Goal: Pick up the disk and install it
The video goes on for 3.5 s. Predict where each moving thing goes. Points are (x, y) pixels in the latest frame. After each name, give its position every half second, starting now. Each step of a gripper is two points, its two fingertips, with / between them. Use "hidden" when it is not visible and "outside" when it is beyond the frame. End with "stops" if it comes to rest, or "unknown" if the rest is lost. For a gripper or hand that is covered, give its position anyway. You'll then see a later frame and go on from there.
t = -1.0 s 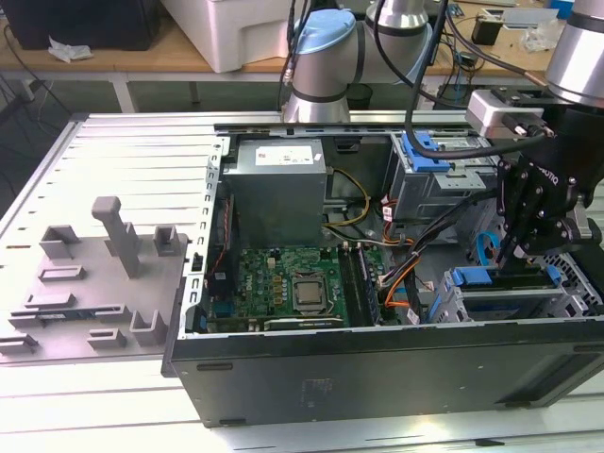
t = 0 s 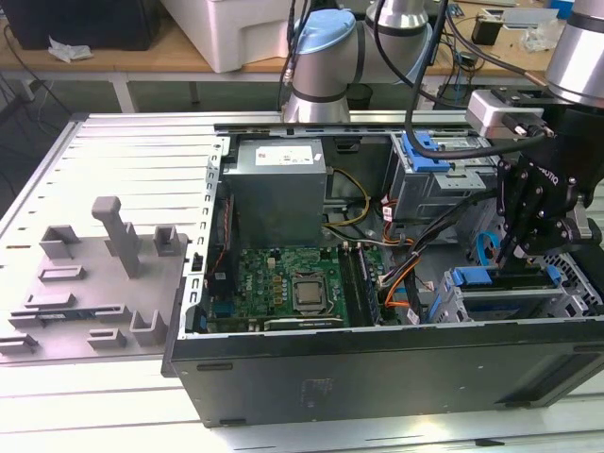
gripper: (508, 263)/(510, 267) (507, 263)/(510, 268) (506, 261)/(512, 270) (512, 254)/(518, 263) (517, 248)/(524, 258) (522, 244)/(529, 253) (520, 245)/(528, 254) (513, 254)/(513, 254)

